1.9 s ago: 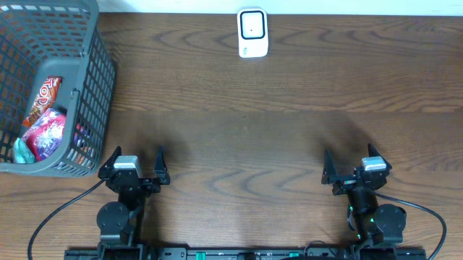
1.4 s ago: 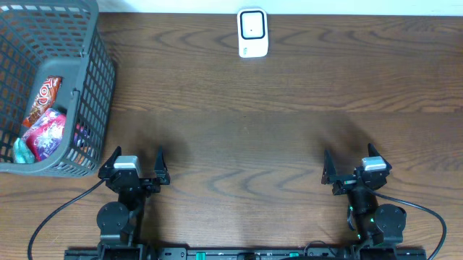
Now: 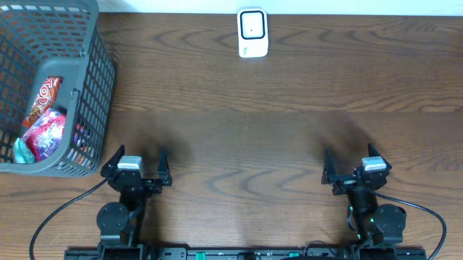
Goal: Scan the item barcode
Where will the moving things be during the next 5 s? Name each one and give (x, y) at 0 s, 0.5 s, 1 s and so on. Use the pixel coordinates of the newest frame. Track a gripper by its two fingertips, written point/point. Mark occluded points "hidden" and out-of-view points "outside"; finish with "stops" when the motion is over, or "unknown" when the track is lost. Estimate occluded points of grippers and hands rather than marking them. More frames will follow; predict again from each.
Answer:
pink and purple pack: (51, 134) (51, 134) (51, 134) (51, 134) (51, 134) (51, 134) (51, 134) (51, 134) (51, 134) (51, 134) (33, 101)
robot's left gripper: (125, 146)/(163, 148) (129, 141)/(167, 146) (122, 134)/(162, 139) (120, 130)/(161, 135) (126, 110)/(168, 121) (131, 101)/(172, 111) (94, 52)/(141, 55) (10, 71)/(39, 42) (15, 125)/(44, 98) (42, 141)/(68, 120) (60, 135)/(62, 134)

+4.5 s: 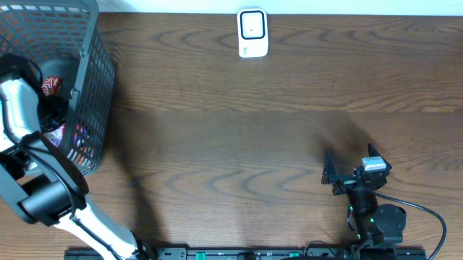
pink and purple pack: (51, 134) (33, 101) (16, 67) (101, 43) (209, 77) (246, 110) (255, 120) (263, 129) stops
robot's left gripper: (42, 141)/(68, 120) (60, 135)/(62, 134) (15, 78)/(17, 76) (74, 20)/(76, 19) (236, 74)/(237, 74) (229, 101)/(262, 103) (176, 66)/(213, 60) (34, 57)/(70, 30) outside/(10, 47) outside/(13, 72) (19, 135)/(48, 109)

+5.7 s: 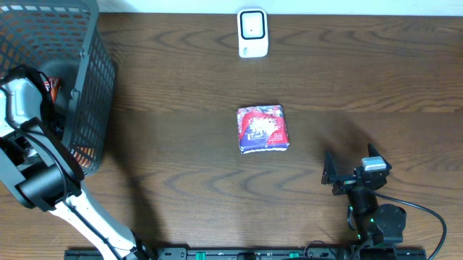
teal packet: hidden hidden (20, 39) (65, 60) (138, 96) (212, 131) (227, 138) stops
robot's left gripper: (44, 156)/(61, 142) (51, 146)/(53, 145) (17, 69)/(19, 66) (104, 35)/(107, 33) (219, 86)/(222, 86) (204, 111)/(233, 115) (121, 53)/(164, 44) (22, 81)/(55, 49) (13, 80)/(40, 46) outside/(11, 60) outside/(23, 73)

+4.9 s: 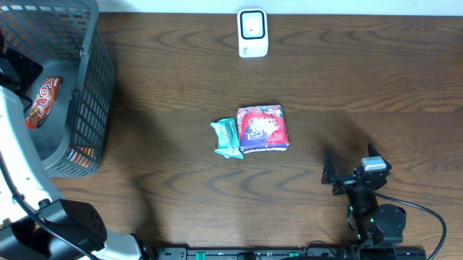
robot's left gripper: outside/(23, 73) (0, 110)/(28, 78) (1, 110)/(28, 78) (15, 121)/(42, 92) (31, 129)/(60, 105) (59, 151)/(88, 130) (62, 158)/(89, 137) stops

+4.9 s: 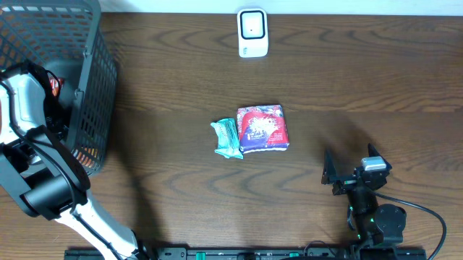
small orange packet: (85, 156) (85, 156) (85, 156) (85, 156) (85, 156) (85, 156) (87, 156) (89, 156) (89, 154) (77, 140) (56, 97)
robot's left gripper: (65, 157)/(91, 137) (65, 157)/(91, 136) (65, 157)/(91, 136) (65, 156)/(90, 136) (57, 125)/(75, 108) (37, 126)/(63, 101) (62, 161)/(87, 132) (73, 162)/(93, 138) (80, 164)/(98, 142) (85, 148)/(86, 146) (38, 84)/(39, 81)

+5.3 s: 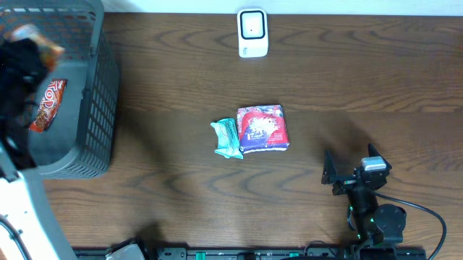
small orange packet: (36, 45) (202, 66) (229, 92) hidden (219, 95) stops
red candy bar: (48, 105) (48, 105) (48, 105) (48, 105) (48, 105) (48, 105) (48, 105) (48, 105) (49, 105) (48, 103) (41, 98)
robot's left gripper: (35, 45)/(37, 43) (199, 59)/(202, 60) (229, 84)/(232, 84) (217, 105)/(235, 110) (175, 55)/(215, 59) (16, 45)/(62, 25) outside/(27, 61) (19, 95)/(54, 87) (33, 104)/(63, 102) (51, 108)/(55, 107) (38, 97)/(40, 96)

